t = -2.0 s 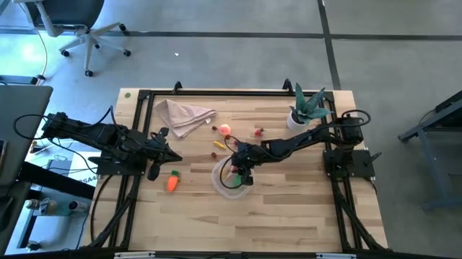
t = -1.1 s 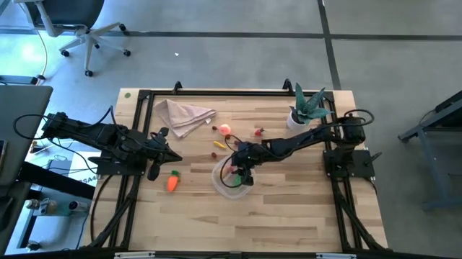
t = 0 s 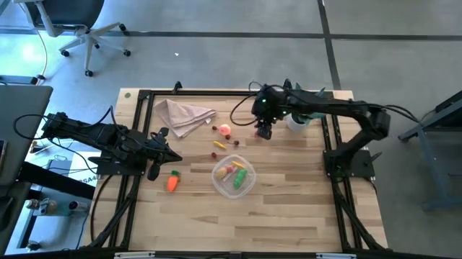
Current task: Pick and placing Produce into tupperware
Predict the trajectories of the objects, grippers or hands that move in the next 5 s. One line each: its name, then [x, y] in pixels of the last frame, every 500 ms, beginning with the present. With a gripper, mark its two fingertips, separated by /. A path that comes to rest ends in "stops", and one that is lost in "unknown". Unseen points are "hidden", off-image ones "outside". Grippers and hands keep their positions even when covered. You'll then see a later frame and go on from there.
red toy strawberry: [259, 132] hidden hidden hidden hidden hidden hidden hidden hidden hidden [236, 168]
robot's right gripper: [255, 128]/[256, 122] [259, 134]/[259, 129] [256, 135]/[257, 130] [256, 137]/[257, 129] [255, 137]/[256, 130] [255, 138]/[256, 130] [255, 136]/[256, 131] [255, 136]/[256, 131] [253, 134]/[254, 129] [243, 150]/[242, 144] [235, 172]/[234, 165]

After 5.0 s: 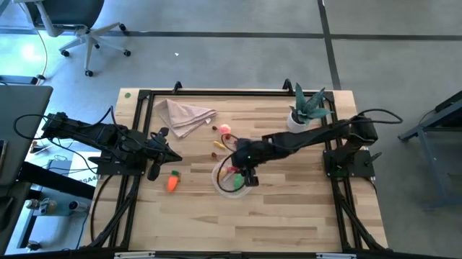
robot's right gripper: [235, 172]/[234, 165] [232, 174]/[232, 168] [232, 170]/[232, 163] [234, 169]/[234, 163] [234, 170]/[234, 164] [234, 171]/[234, 164] [233, 172]/[233, 163] [231, 161]/[231, 151] [233, 144]/[235, 135] [235, 144]/[236, 136] [238, 144]/[240, 136]

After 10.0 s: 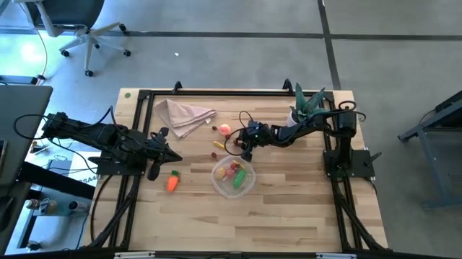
small dark red berry: [235, 141] [234, 142] [233, 161] [234, 166] [237, 171] stops
robot's right gripper: [234, 145]/[235, 141] [232, 141]/[233, 136] [232, 163]/[232, 158] [235, 174]/[235, 169] [236, 174]/[236, 169] [236, 174]/[236, 168] [232, 172]/[232, 165] [227, 138]/[230, 132] [219, 134]/[222, 129] [225, 131]/[229, 127] [222, 131]/[228, 124]

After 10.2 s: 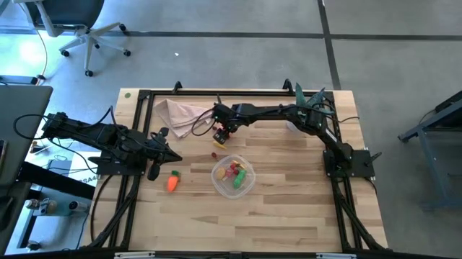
pink toy peach: [224, 129] [219, 127] hidden hidden [233, 175] [232, 177] [231, 180] stops
robot's right gripper: [221, 135]/[227, 128] [221, 134]/[226, 126] [223, 145]/[227, 135] [233, 167]/[237, 157] [234, 181]/[237, 171] [228, 184]/[230, 174] [228, 188]/[228, 178] stops

